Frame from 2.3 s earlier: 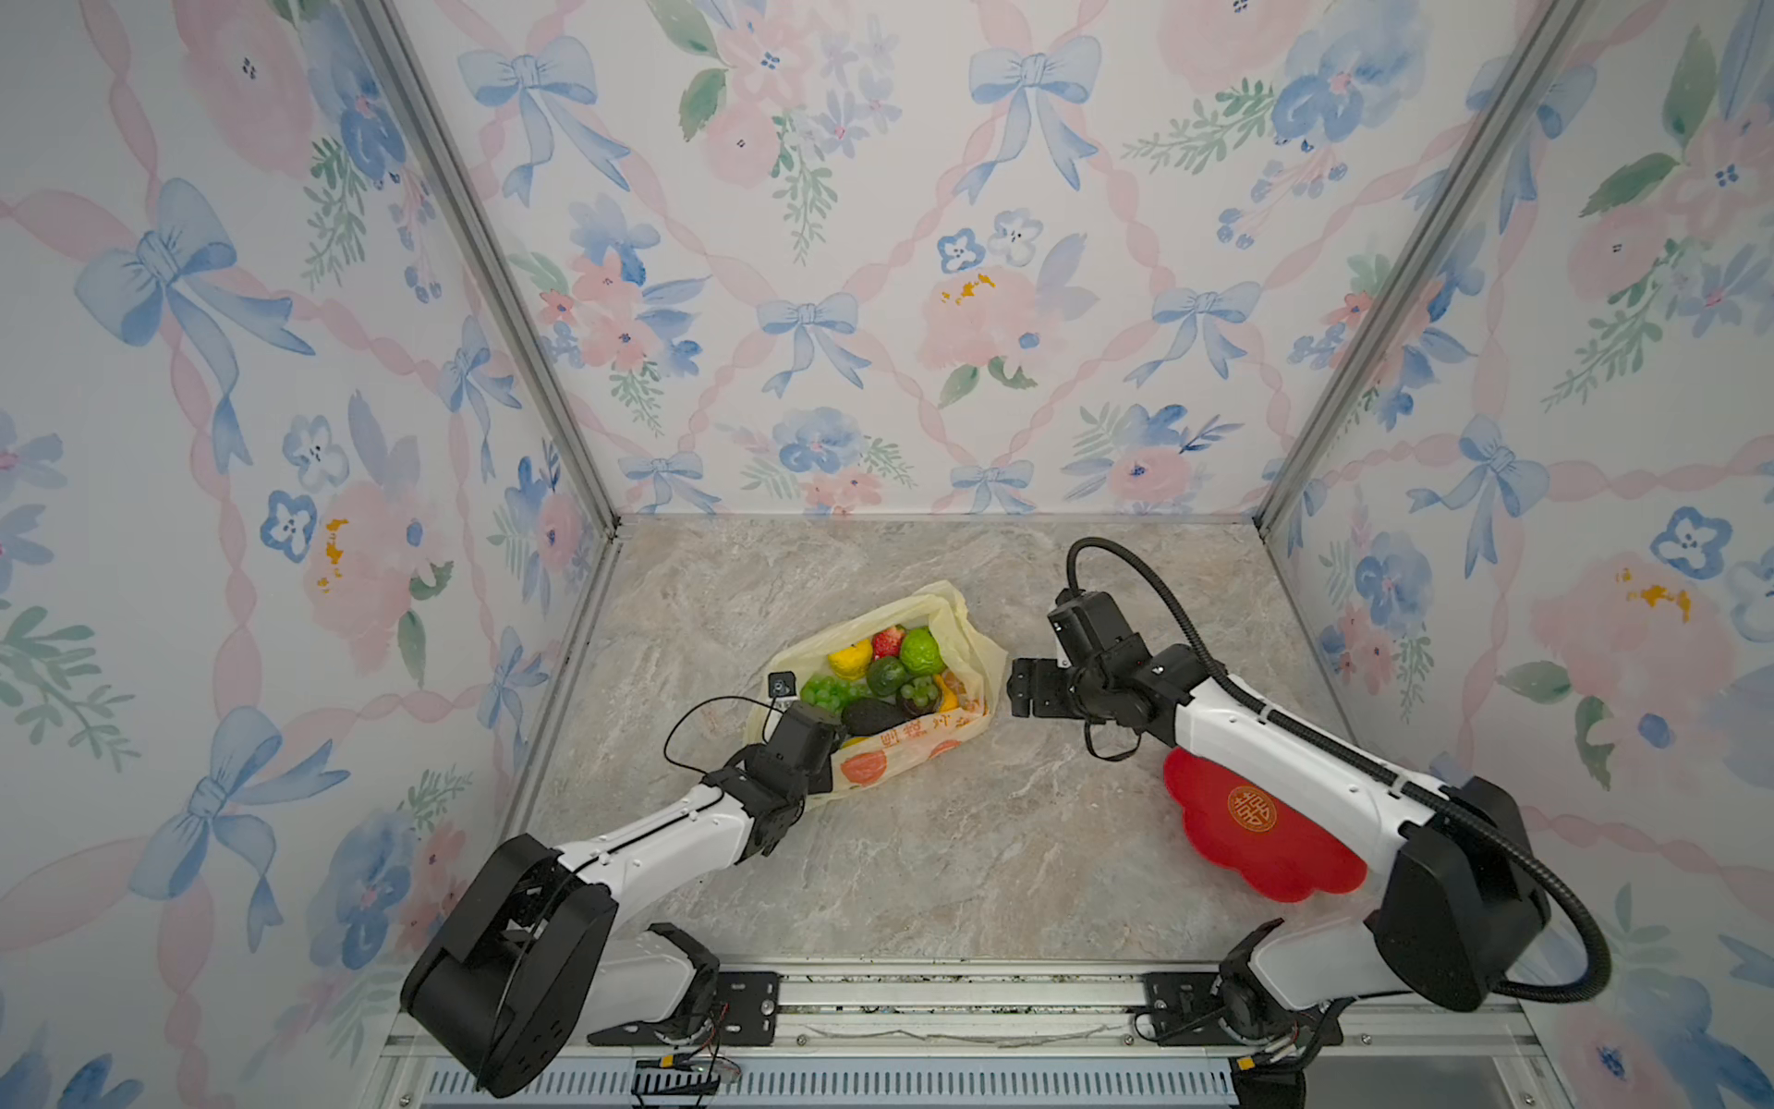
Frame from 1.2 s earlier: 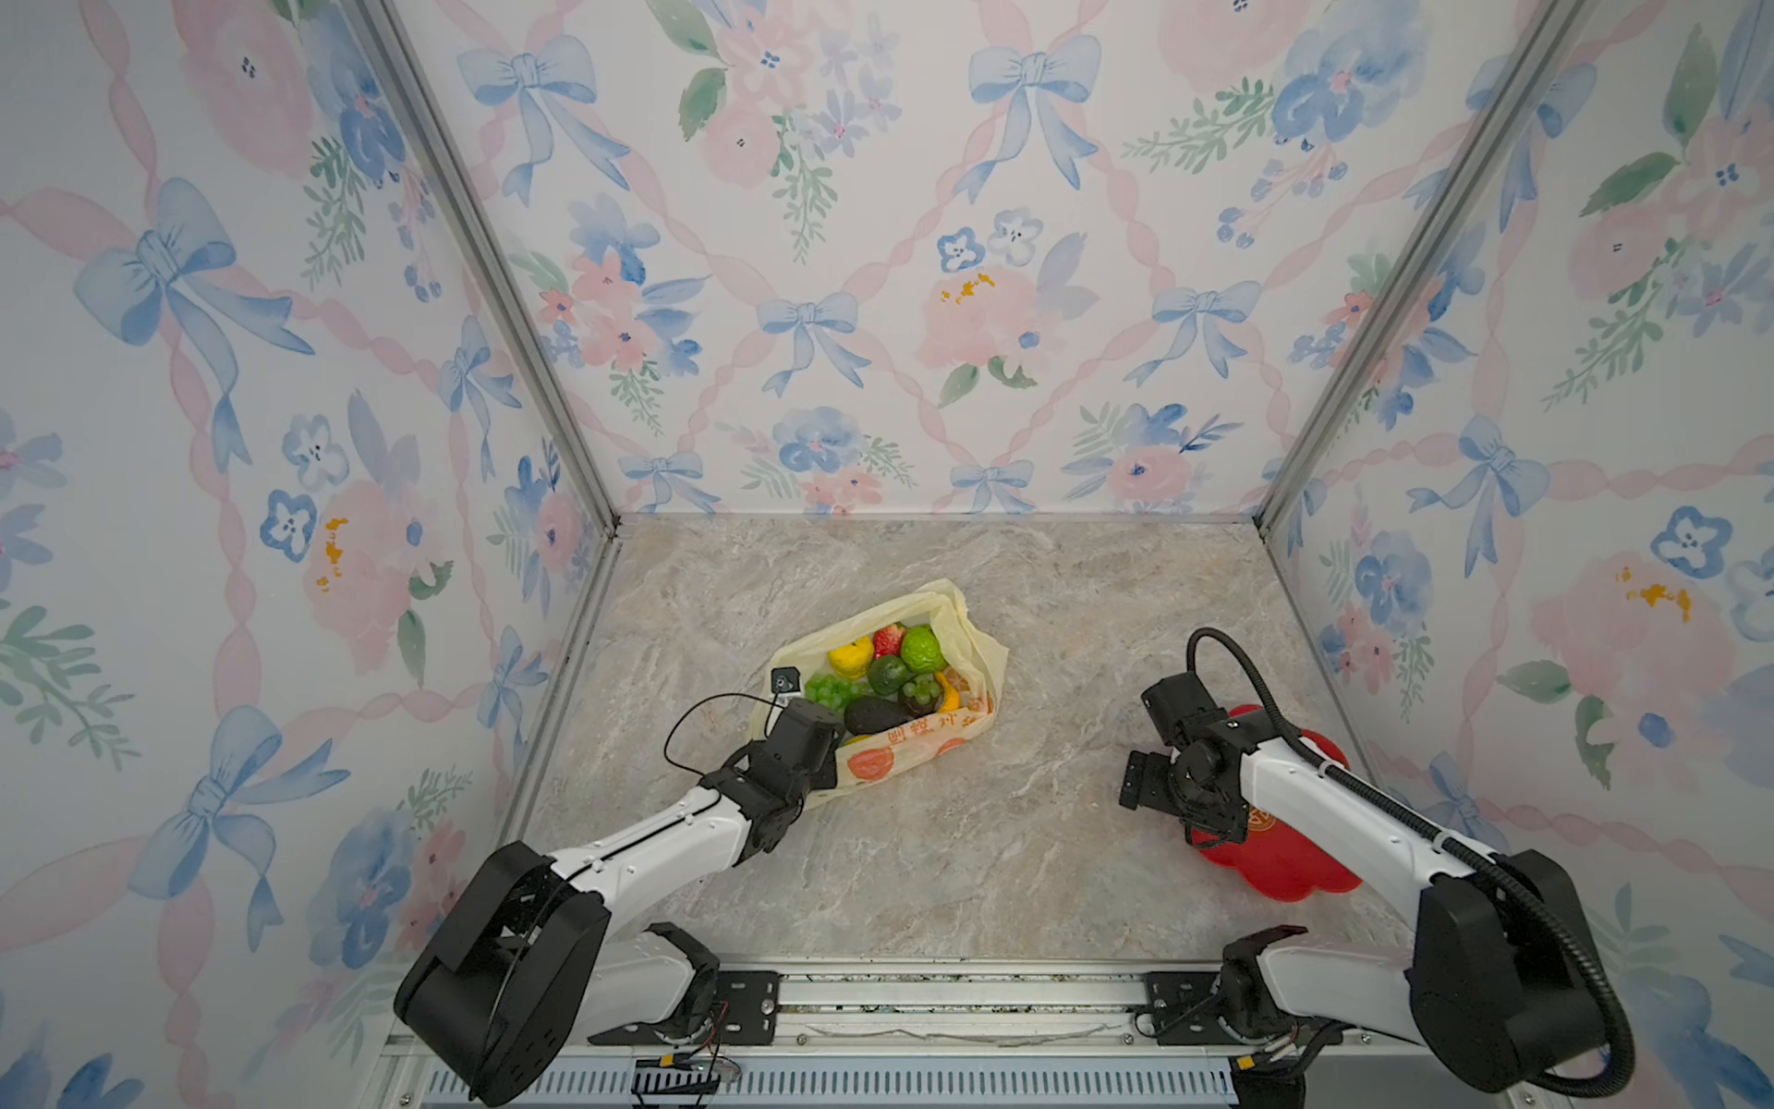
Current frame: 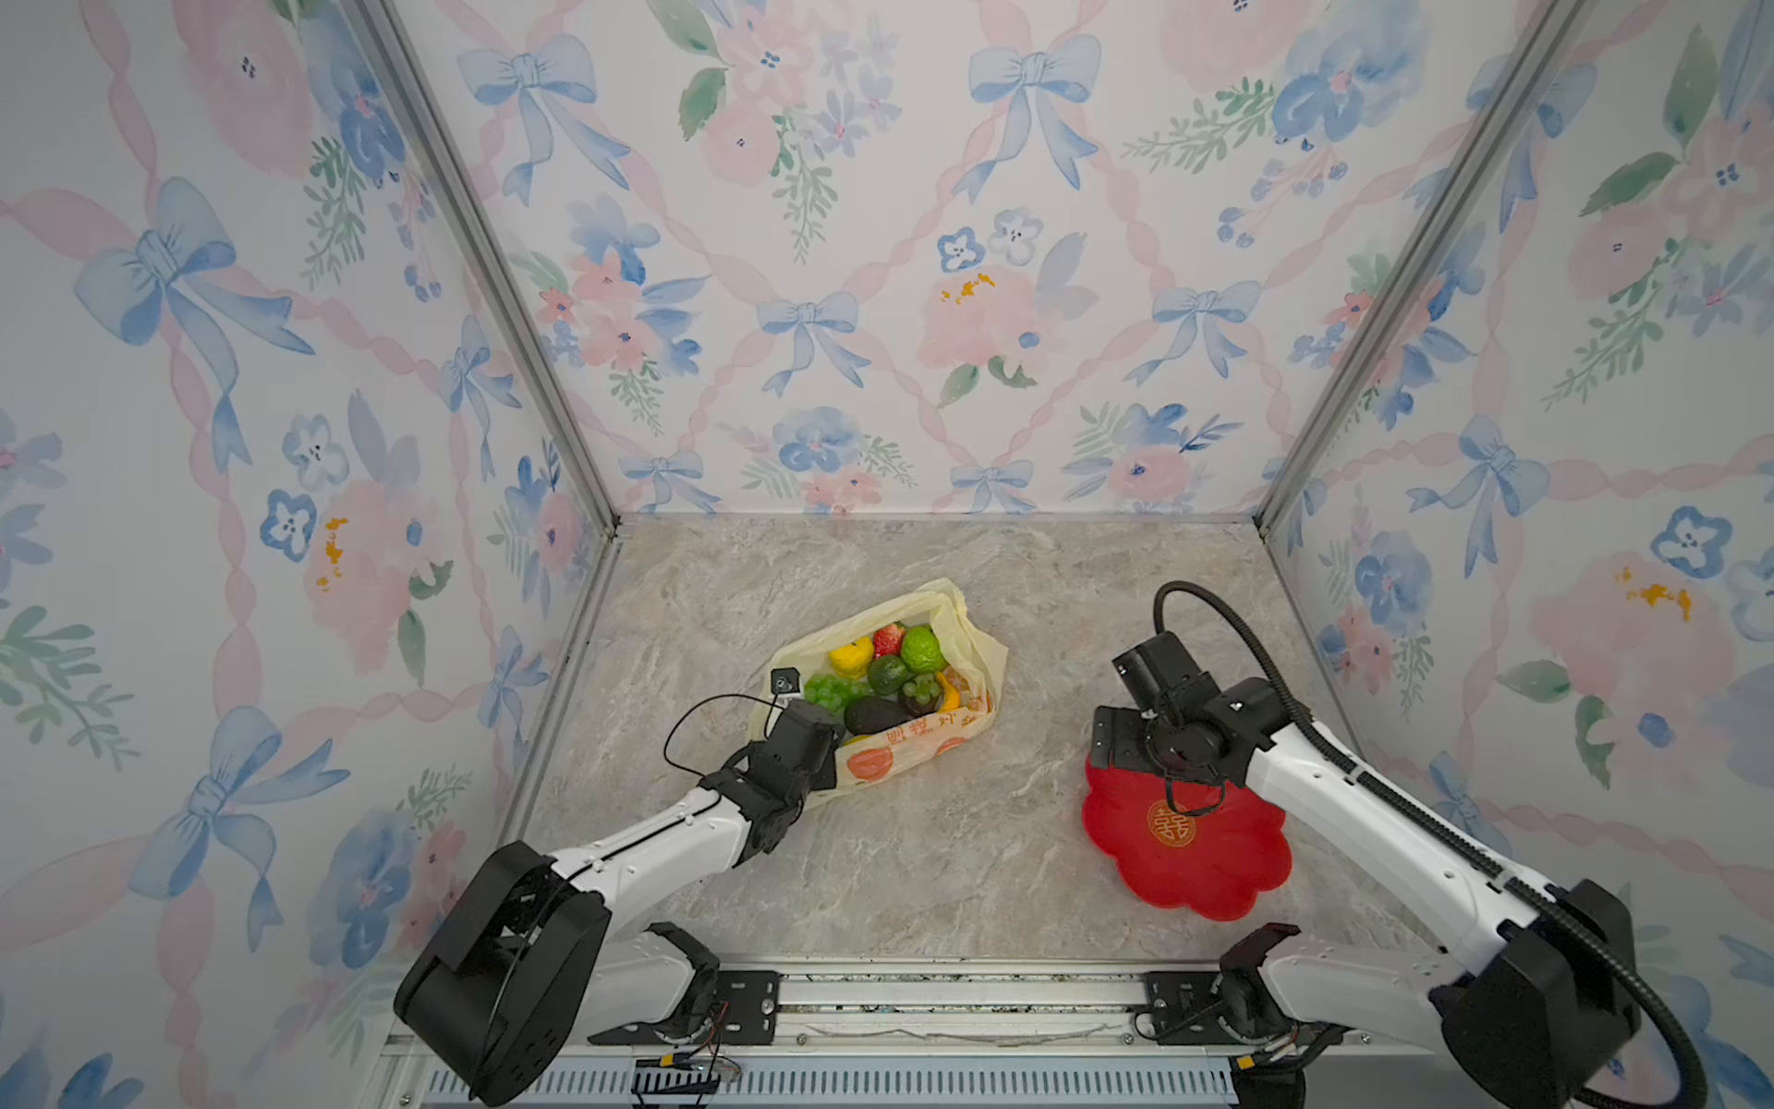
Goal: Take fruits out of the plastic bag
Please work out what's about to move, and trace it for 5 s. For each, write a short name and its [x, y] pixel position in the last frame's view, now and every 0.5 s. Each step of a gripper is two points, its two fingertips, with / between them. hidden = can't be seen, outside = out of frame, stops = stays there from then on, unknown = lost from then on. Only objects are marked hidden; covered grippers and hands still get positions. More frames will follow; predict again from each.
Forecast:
red flower-shaped bowl: [1186, 818] [1186, 818] [1175, 818] [1112, 814] [1084, 812] stops
robot's right gripper: [1096, 746]/[1172, 757] [1239, 729]/[1303, 779] [1215, 747]/[1267, 803] [1137, 753]/[1194, 797] [1118, 766]/[1184, 803] [1059, 694]/[1133, 703] [930, 705]/[990, 688] [886, 694]/[936, 678] [863, 672]/[906, 659] stops

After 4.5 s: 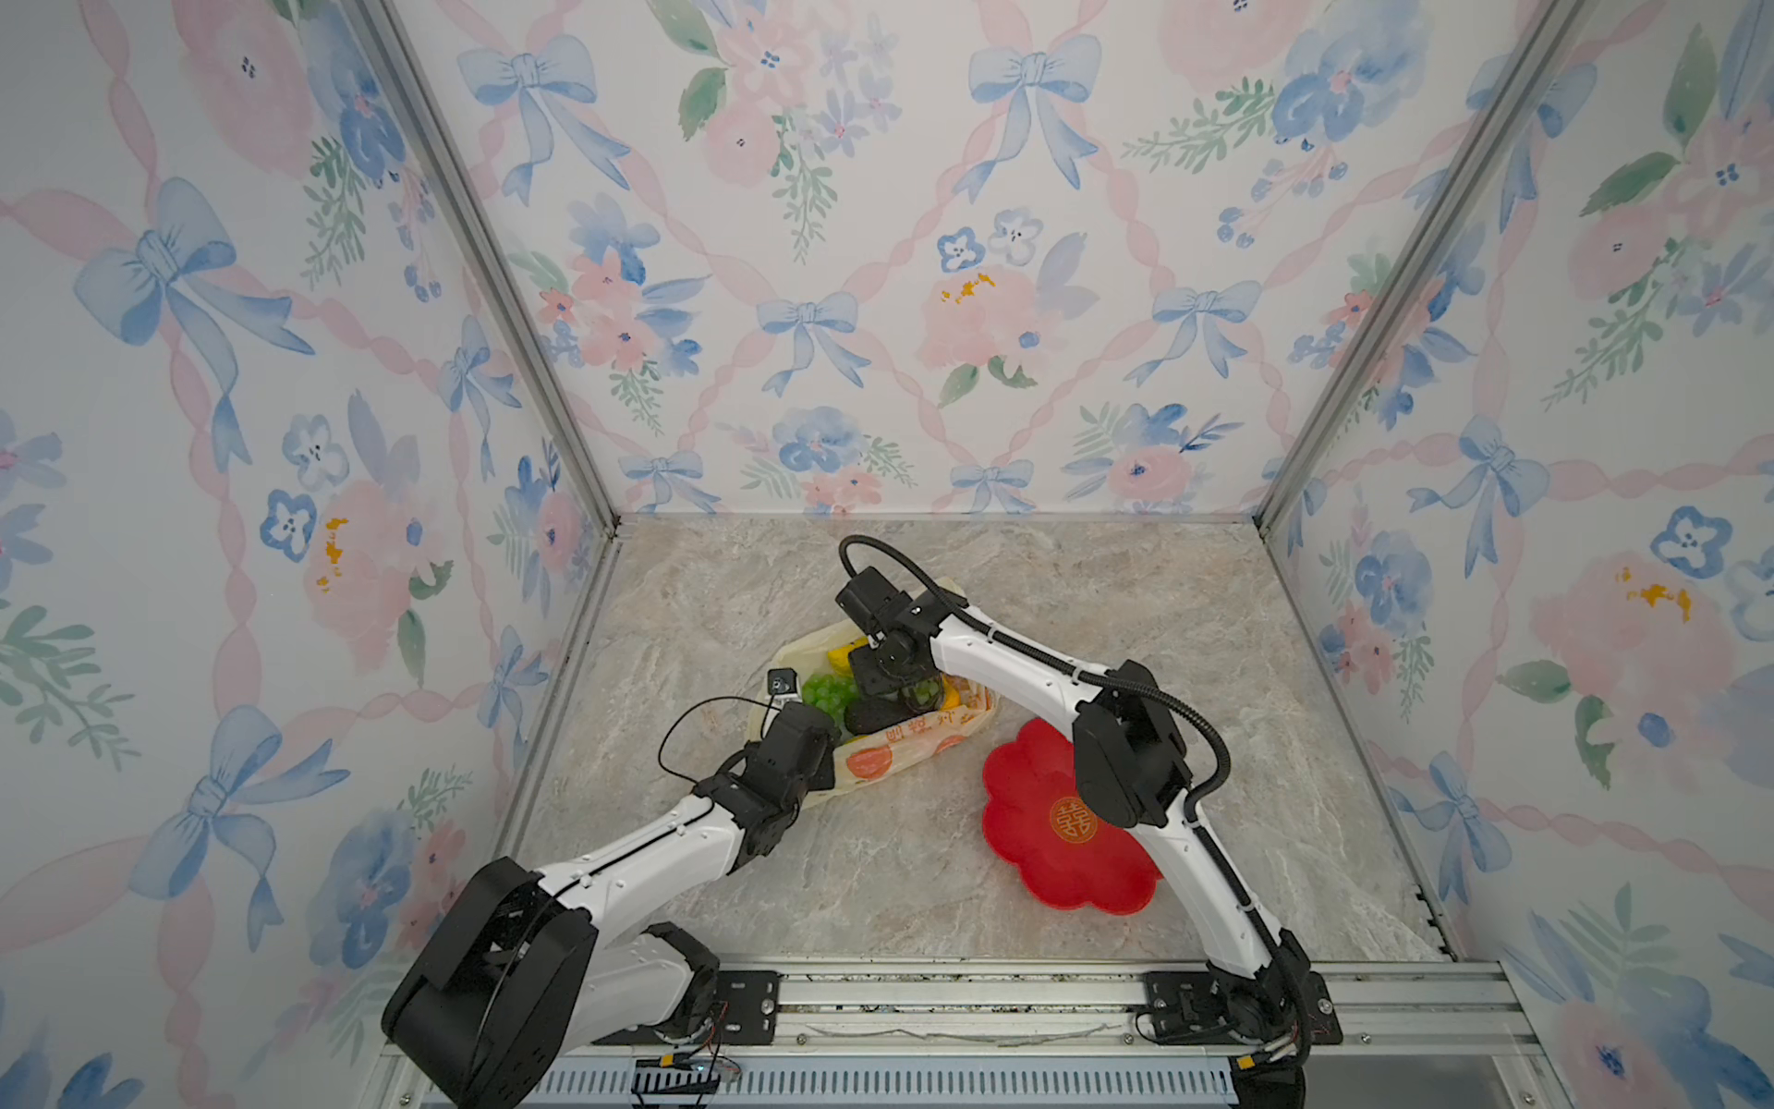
robot's right gripper: [865, 680]/[905, 665] [871, 682]/[900, 671] [872, 681]/[900, 670] [889, 662]/[919, 652] [968, 670]/[998, 663] [1045, 752]/[1078, 745] [1085, 834]/[1118, 825] [1092, 870]/[1126, 861] [1089, 876]/[1133, 866] [1086, 870]/[1140, 856] [1053, 805]/[1106, 791]

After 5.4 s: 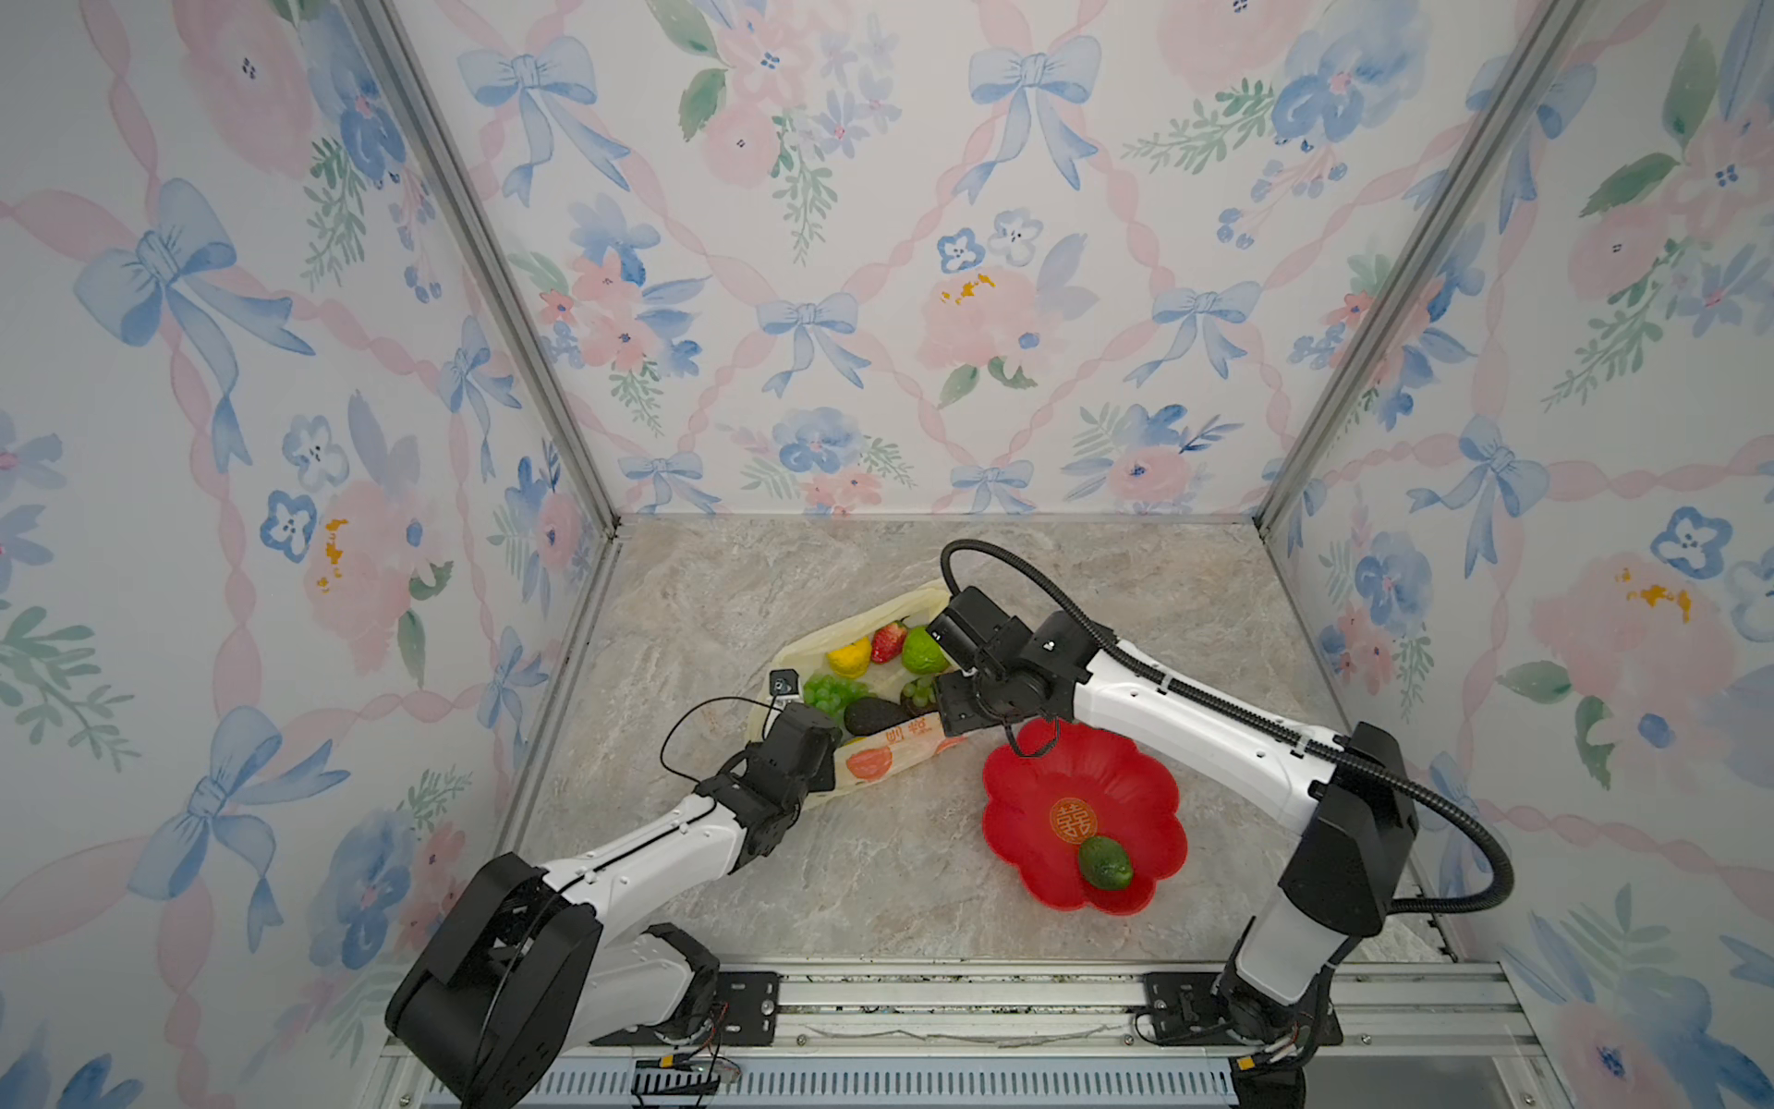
robot's right gripper: [944, 711]/[992, 699] [874, 675]/[918, 662] [871, 656]/[912, 642] [887, 654]/[928, 637] [898, 649]/[940, 630] [914, 637]/[956, 617] [912, 643]/[954, 623] [912, 648]/[953, 627] [914, 646]/[954, 628] stops

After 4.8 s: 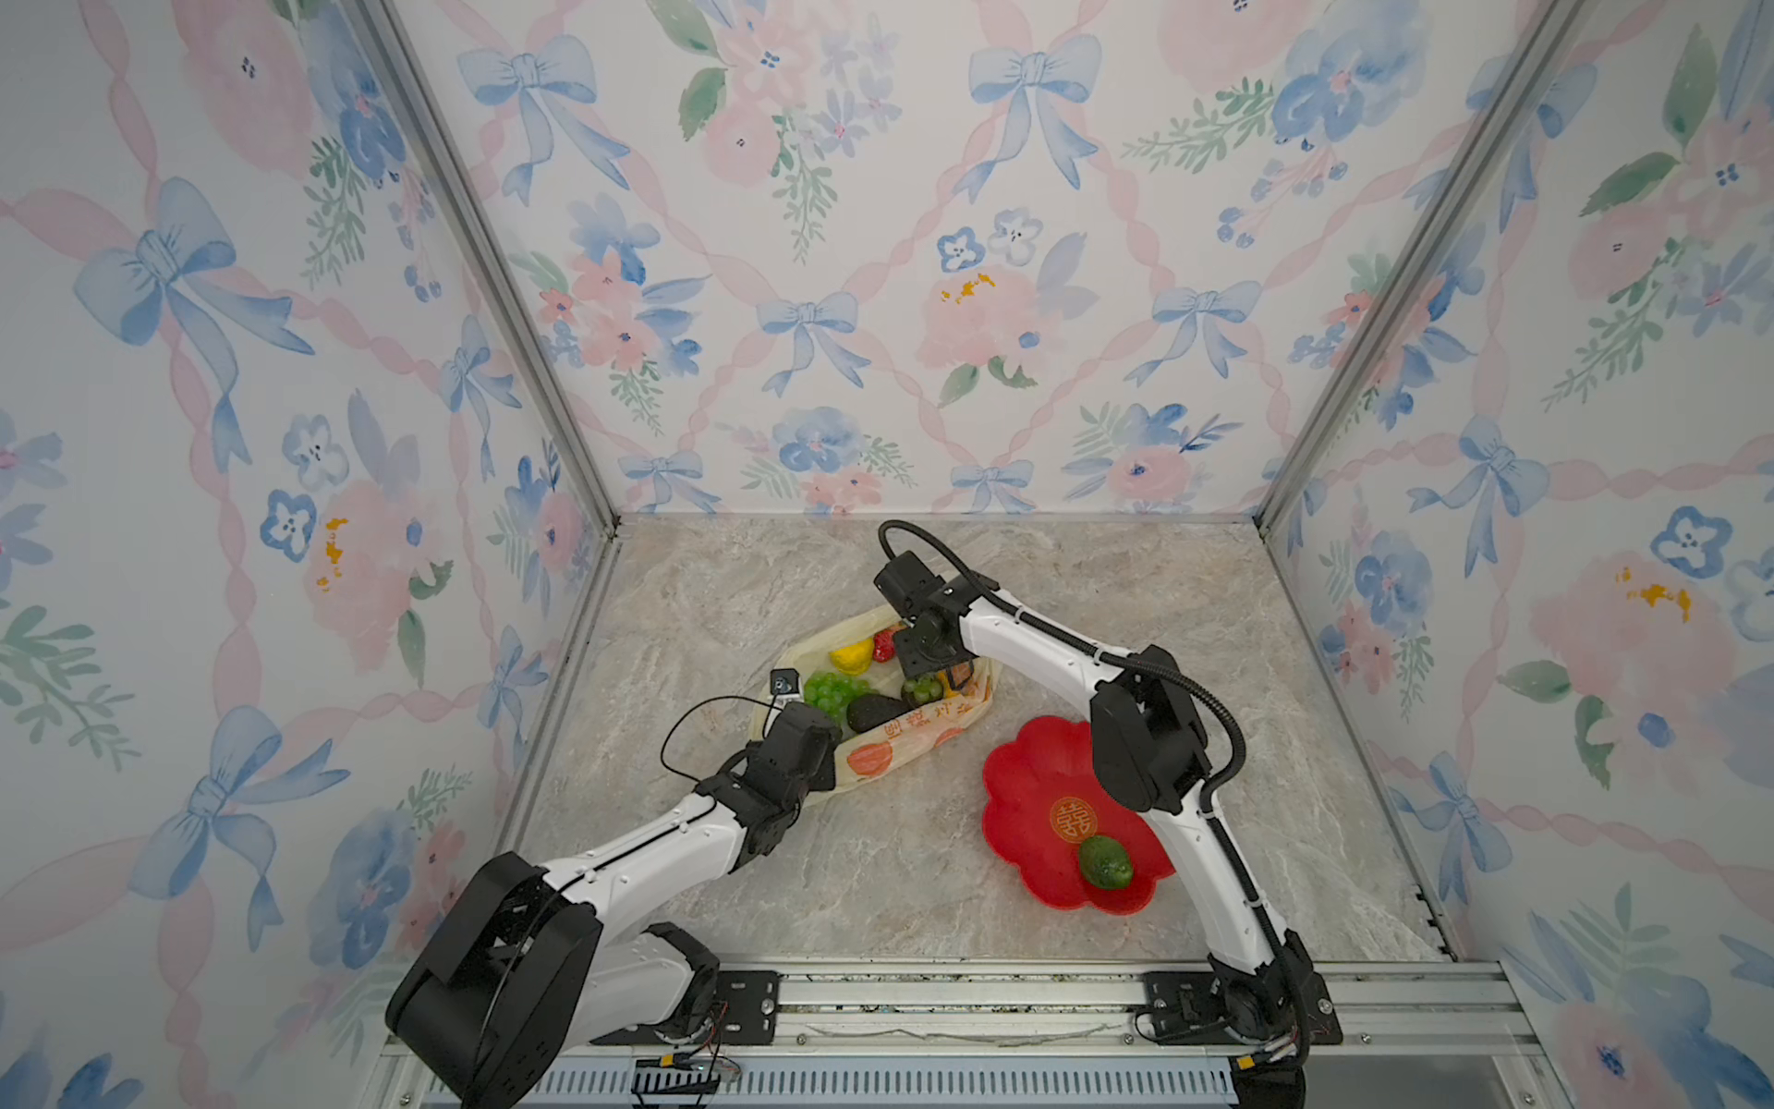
robot's right gripper: [914, 660]/[952, 646] [946, 654]/[988, 649] [1027, 722]/[1070, 728] [1037, 786]/[1076, 802] [1018, 793]/[1054, 813] [1019, 791]/[1061, 817] [1037, 784]/[1084, 816] [1059, 779]/[1110, 807] [1041, 754]/[1090, 752] [1049, 779]/[1092, 771] [1062, 795]/[1107, 786]

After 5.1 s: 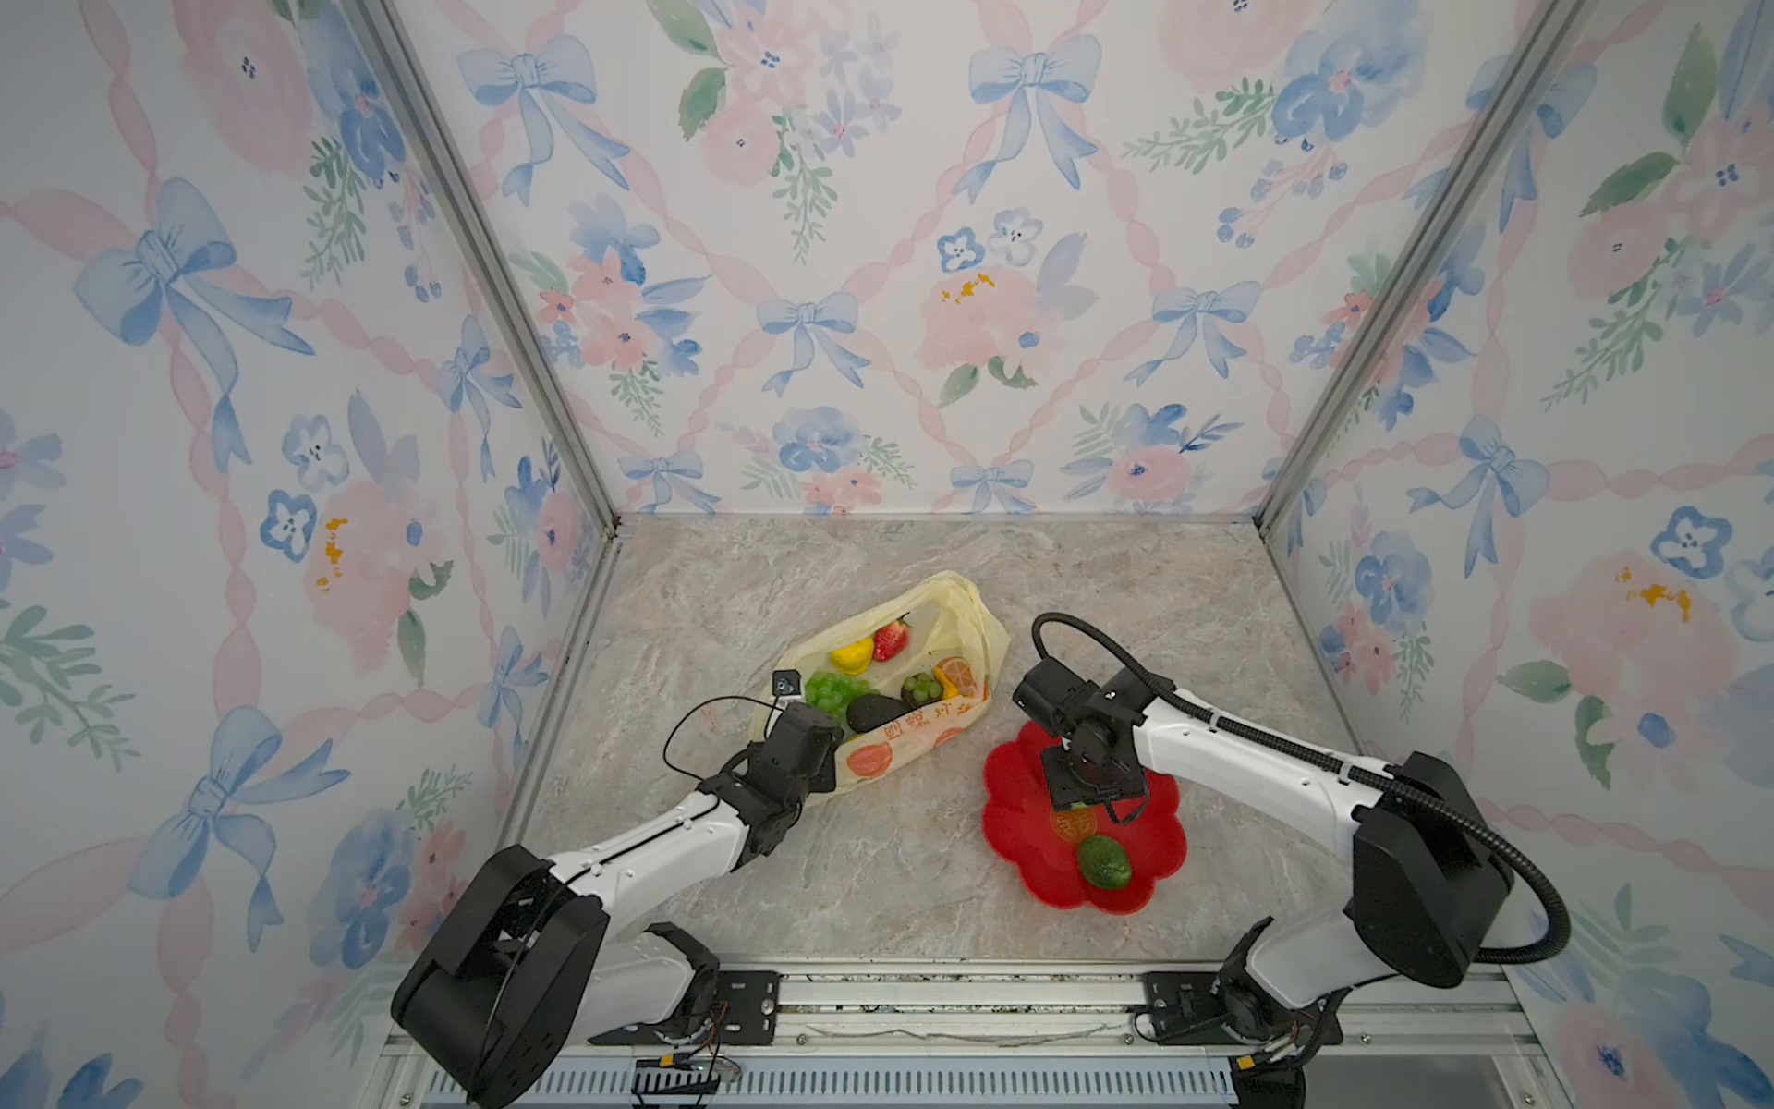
robot's right gripper: [1061, 795]/[1108, 785] [965, 725]/[1010, 713] [907, 692]/[936, 683] [911, 676]/[930, 671] [914, 677]/[924, 675] [918, 676]/[923, 675] [922, 663]/[926, 662] [984, 673]/[988, 672] [1055, 771]/[1060, 770] [1066, 824]/[1071, 823] [1061, 820]/[1065, 818]

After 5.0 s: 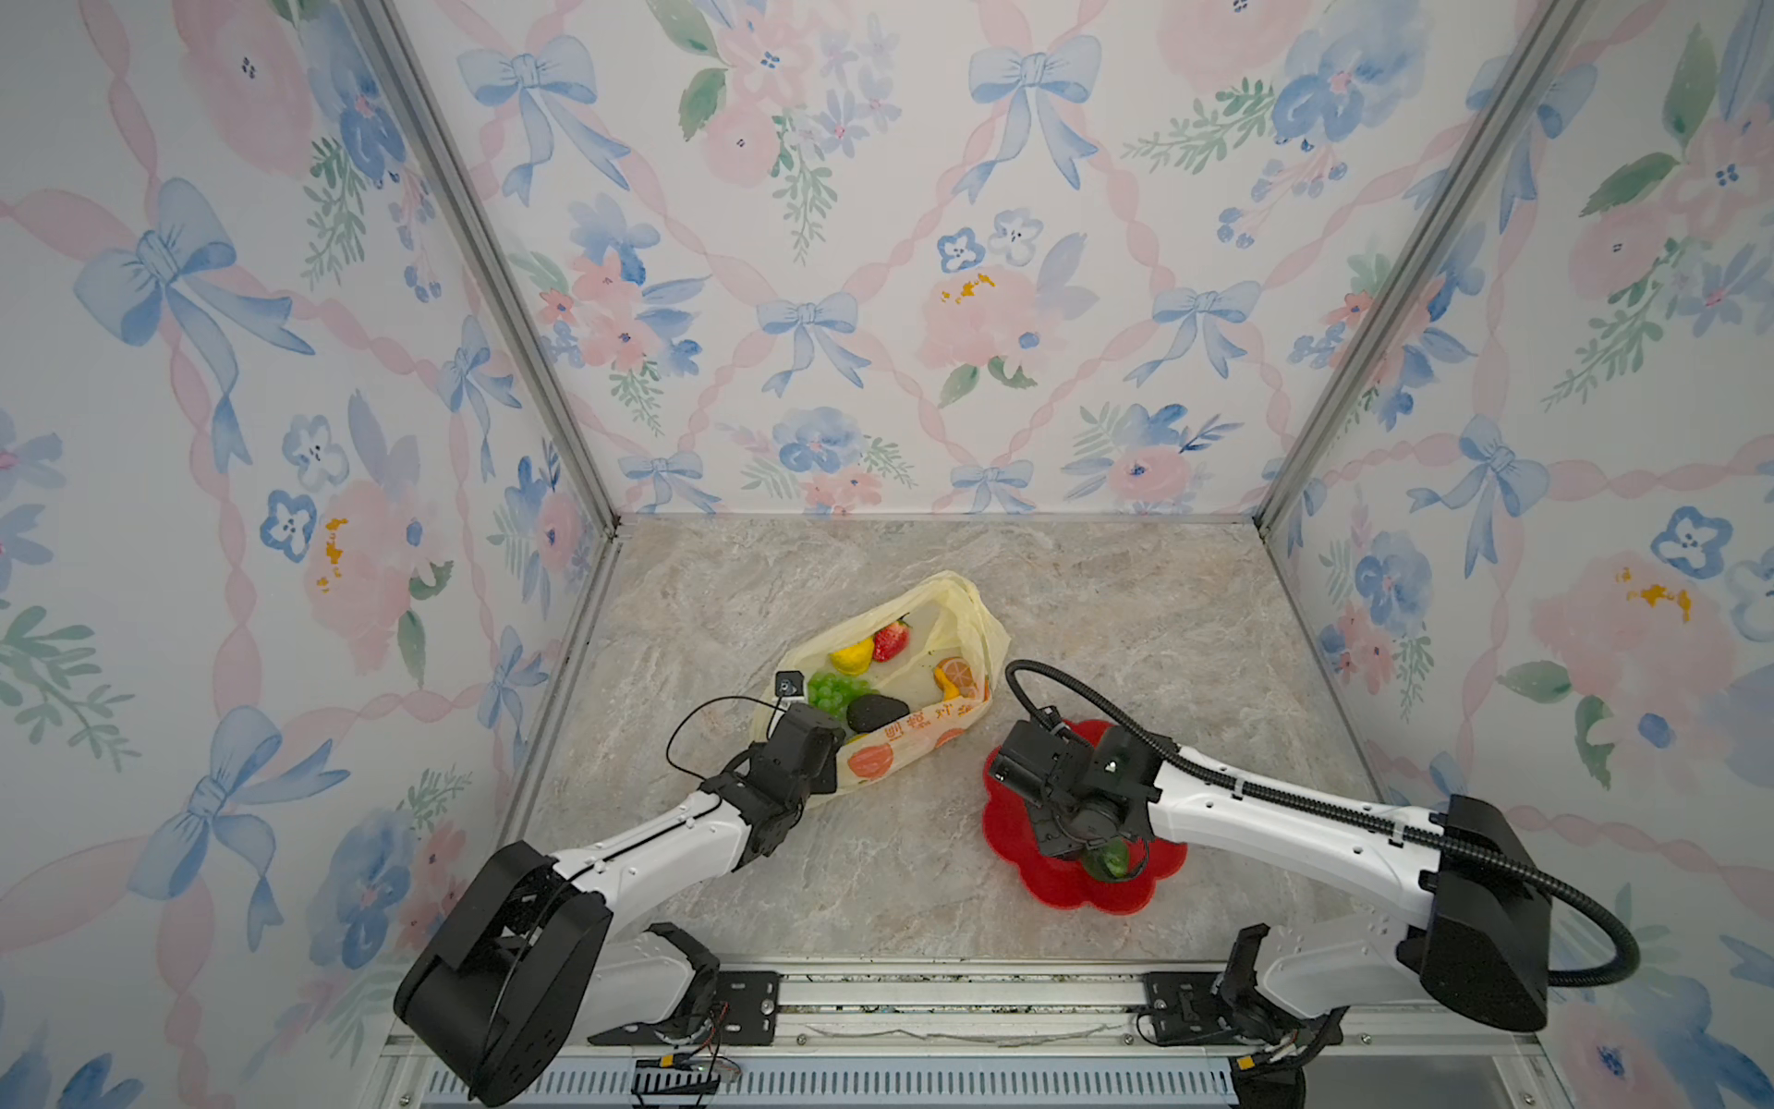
black avocado: [876, 713] [876, 713] [876, 713] [876, 713] [876, 713] [875, 714] [869, 722] [881, 710] [889, 703] [931, 702] [983, 704]
robot's right gripper: [1061, 820]/[1065, 818] [1060, 816]/[1064, 815] [1052, 821]/[1076, 815] [1039, 803]/[1076, 791] [950, 724]/[990, 702] [872, 724]/[903, 685] [852, 735]/[884, 693] [862, 725]/[892, 691] [871, 712]/[894, 690] [875, 689]/[899, 669] [919, 677]/[948, 660]

